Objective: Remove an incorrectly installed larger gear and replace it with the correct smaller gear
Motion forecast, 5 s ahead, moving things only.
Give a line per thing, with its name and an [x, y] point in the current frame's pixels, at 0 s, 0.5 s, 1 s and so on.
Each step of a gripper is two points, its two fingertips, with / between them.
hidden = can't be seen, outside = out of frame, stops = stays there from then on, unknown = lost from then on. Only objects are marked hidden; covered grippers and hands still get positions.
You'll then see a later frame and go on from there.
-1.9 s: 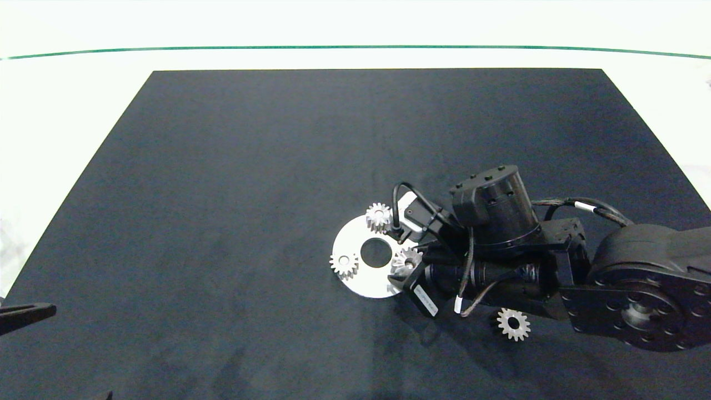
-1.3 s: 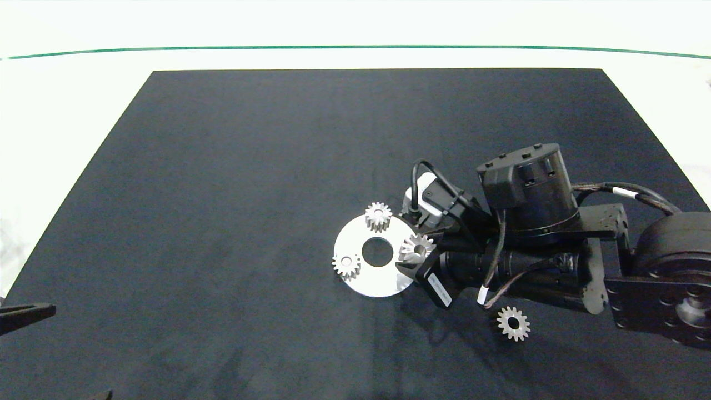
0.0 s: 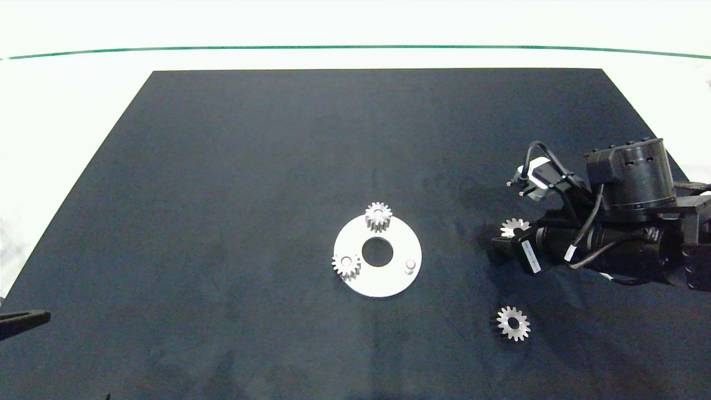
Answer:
larger silver gear: [514, 233] [519, 243] stops
robot's right gripper: [504, 231]/[515, 225] [509, 242]/[520, 236] [489, 250]/[538, 224] [483, 264]/[530, 229] [494, 306]/[537, 260] [492, 335]/[533, 283] [493, 342]/[533, 291] [489, 339]/[525, 294] [491, 337]/[520, 300] [492, 331]/[516, 302] [497, 327]/[514, 306]

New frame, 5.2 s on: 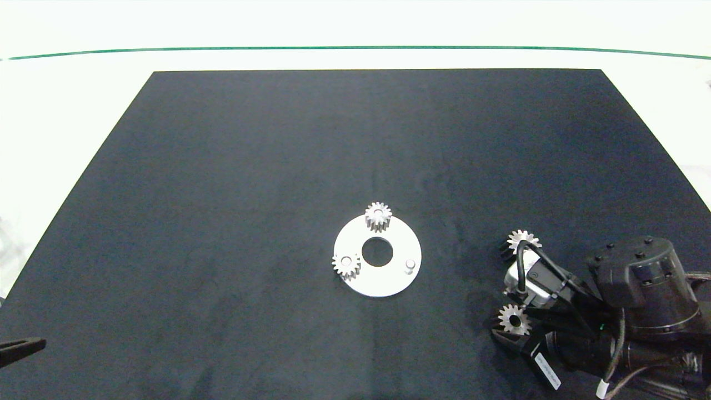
smaller silver gear: [513, 322] [512, 320] [510, 314] [504, 288] [488, 257] [450, 253] [425, 257] [416, 261] stops
robot's right gripper: [498, 326]/[513, 308] [502, 325]/[511, 314] [499, 316]/[507, 307] [492, 286]/[501, 278] [477, 256]/[486, 248] [441, 252]/[450, 244] [416, 258]/[424, 249] [408, 262]/[416, 254] [402, 264]/[410, 256] [380, 288]/[423, 244] [393, 275]/[441, 237]

